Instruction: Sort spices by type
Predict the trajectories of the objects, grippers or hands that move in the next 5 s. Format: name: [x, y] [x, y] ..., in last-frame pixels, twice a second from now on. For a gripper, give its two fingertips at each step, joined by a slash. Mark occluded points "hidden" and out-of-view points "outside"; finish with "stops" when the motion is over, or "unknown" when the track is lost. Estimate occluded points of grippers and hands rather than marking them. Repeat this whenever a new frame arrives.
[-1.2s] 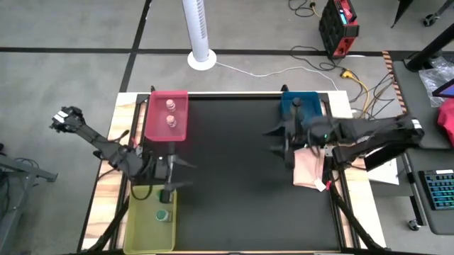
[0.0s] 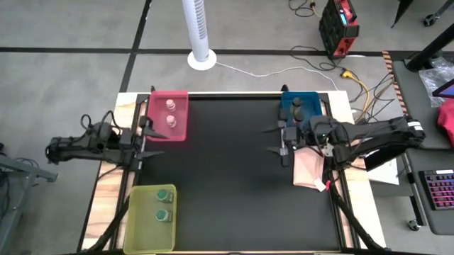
left gripper: [168, 138]/[165, 152] [167, 138]/[165, 150] [164, 137]/[162, 151] [173, 140]/[172, 153] [178, 145]/[178, 158] stops
right gripper: [260, 132]/[265, 148] [267, 132]/[267, 147] [280, 132]/[282, 146] [297, 134]/[299, 147] [296, 143]/[295, 156] [293, 144]/[294, 157] [290, 145]/[293, 158] stops

